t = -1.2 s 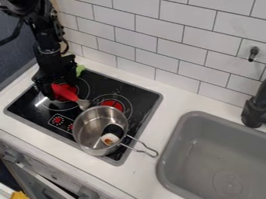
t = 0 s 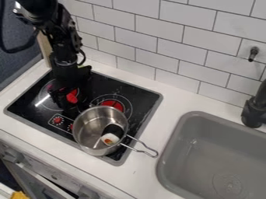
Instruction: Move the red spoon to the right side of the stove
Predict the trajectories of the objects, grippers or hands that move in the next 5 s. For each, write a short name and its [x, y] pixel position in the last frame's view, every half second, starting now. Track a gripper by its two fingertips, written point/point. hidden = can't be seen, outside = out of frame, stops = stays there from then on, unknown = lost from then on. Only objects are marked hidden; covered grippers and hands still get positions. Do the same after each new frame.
red-handled metal spoon: [69, 96] [73, 94] [75, 94] [77, 84] [80, 70] [83, 64] [91, 70] [107, 83] [123, 95] [126, 99] [128, 102]
green toy vegetable: [77, 70] hidden hidden hidden [77, 70] [76, 70] [80, 72] [87, 77] [94, 82] stops
black robot gripper: [66, 109]/[84, 96] [73, 104]/[85, 94] [76, 102]/[84, 94] [77, 92]/[86, 85] [80, 77]/[89, 71] [81, 69]/[90, 63] [89, 75]/[98, 68] [104, 86]/[113, 80] [118, 97]/[128, 91] [120, 100]/[131, 94] [122, 103]/[133, 96]

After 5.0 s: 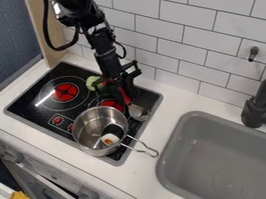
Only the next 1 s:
black robot gripper: [122, 103]/[133, 96] [117, 98]/[135, 89] [112, 93]/[137, 82]

